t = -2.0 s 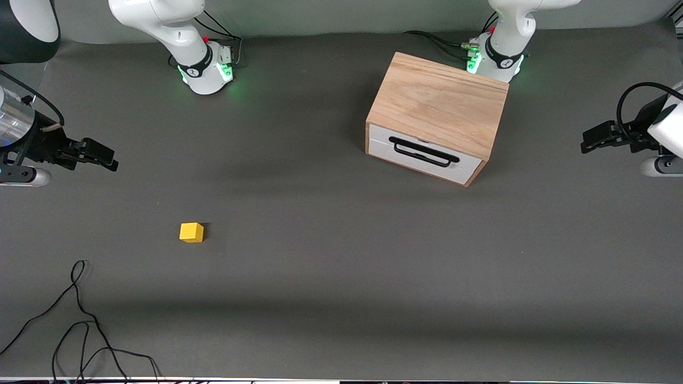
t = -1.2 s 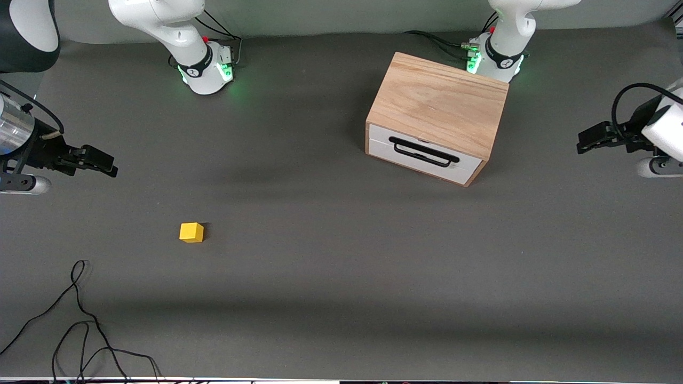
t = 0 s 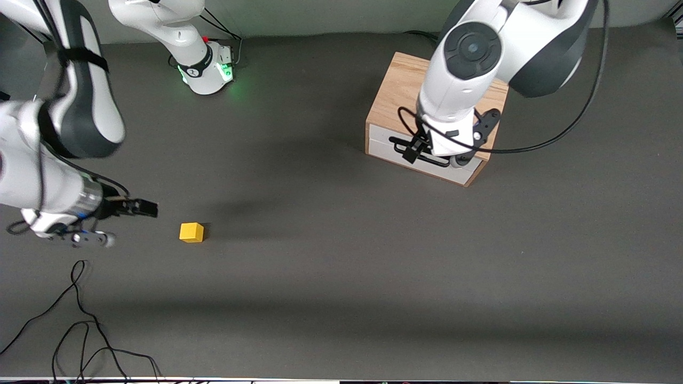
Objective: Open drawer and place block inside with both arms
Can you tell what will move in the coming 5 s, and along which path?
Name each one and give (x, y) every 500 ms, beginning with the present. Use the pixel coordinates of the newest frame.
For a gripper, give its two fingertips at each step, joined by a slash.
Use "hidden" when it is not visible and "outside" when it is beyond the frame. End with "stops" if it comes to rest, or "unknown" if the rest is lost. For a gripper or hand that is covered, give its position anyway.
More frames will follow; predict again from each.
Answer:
yellow block: (191, 233) (191, 233) (191, 233) (191, 233) (191, 233) (188, 234) (184, 235) (180, 237) (150, 231) (173, 210) (239, 175)
white-fronted wooden drawer: (432, 133) (432, 133) (432, 133) (432, 133) (432, 133) (430, 138) (428, 145) (425, 152) (417, 169) stops
robot's left gripper: (414, 155)/(436, 125) (414, 149)/(433, 117) (417, 163)/(434, 132) (413, 180)/(426, 151) (412, 183)/(425, 155) (411, 185)/(423, 157) (407, 192)/(420, 165) (400, 212)/(412, 184) (391, 234)/(404, 205) (390, 245)/(402, 216) (440, 266)/(455, 233)
robot's right gripper: (120, 211)/(154, 212) (159, 232)/(188, 232) (179, 233)/(206, 233) (183, 234)/(207, 234) (188, 235)/(204, 234) (191, 236)/(207, 236) (191, 239)/(207, 239) (173, 238)/(191, 238) (143, 232)/(164, 231) (165, 212)/(187, 212) (232, 174)/(254, 176)

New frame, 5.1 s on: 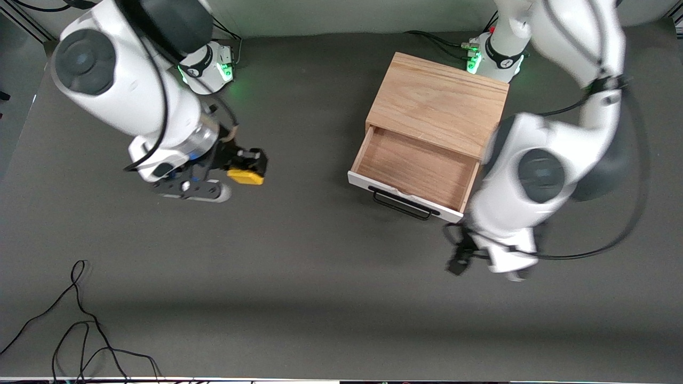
yellow block: (246, 171) hidden hidden hidden hidden hidden (392, 169) stops
robot's left gripper: (453, 264)/(469, 231) (561, 220)/(597, 200) (581, 188)/(626, 182) (586, 167)/(632, 164) (580, 163)/(625, 161) (581, 159)/(627, 160) (583, 158)/(630, 159) (583, 156)/(629, 157) (579, 153)/(625, 155) stops
robot's right gripper: (239, 171)/(262, 173) (332, 159)/(354, 161) (372, 167)/(392, 168) (383, 167)/(401, 170) (383, 167)/(400, 171) (380, 166)/(403, 171) (379, 165)/(410, 172) (315, 169)/(349, 184) (181, 195)/(217, 206) (94, 203)/(129, 211) (94, 204)/(129, 210)

